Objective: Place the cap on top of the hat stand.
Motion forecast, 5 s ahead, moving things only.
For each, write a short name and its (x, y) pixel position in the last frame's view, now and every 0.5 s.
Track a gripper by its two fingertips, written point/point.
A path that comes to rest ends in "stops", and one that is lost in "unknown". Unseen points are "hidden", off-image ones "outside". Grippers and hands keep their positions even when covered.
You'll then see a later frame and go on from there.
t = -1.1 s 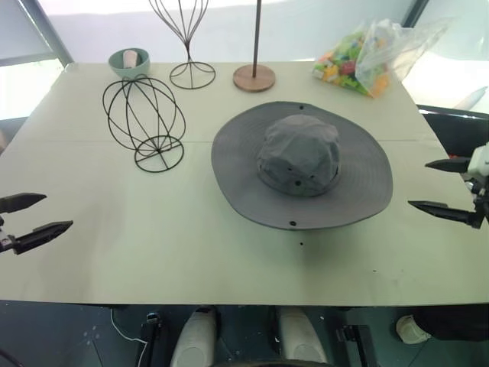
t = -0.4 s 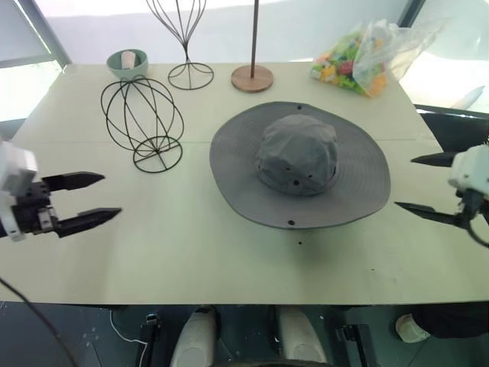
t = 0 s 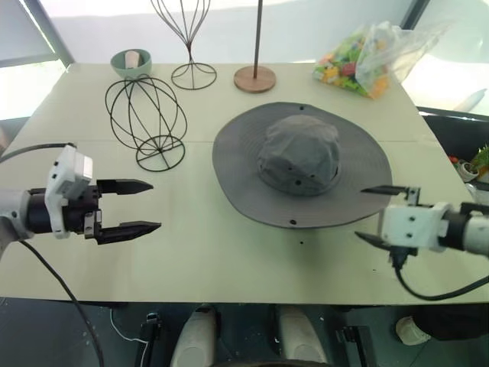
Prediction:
gray wide-brim hat: (301, 161) (298, 160) (288, 146) (240, 107) (169, 56) (118, 30) (100, 52) (111, 104) (116, 121) (119, 124) (125, 123)
left gripper: (154, 187)/(161, 224) (160, 184)/(169, 220) (162, 175)/(174, 211) (142, 163)/(160, 194) (107, 147)/(135, 173) (69, 137)/(103, 159) (11, 141)/(43, 162) (0, 154)/(15, 174) (0, 163)/(3, 183) (0, 161)/(3, 181) (0, 156)/(13, 177)
right gripper: (361, 190)/(354, 232) (335, 192)/(331, 227) (322, 179)/(319, 195) (288, 136)/(285, 140) (236, 74)/(234, 78) (192, 40)/(191, 44) (156, 62)/(155, 67) (158, 110)/(158, 114) (163, 134)/(163, 140) (160, 133)/(167, 154) (178, 129)/(190, 159)

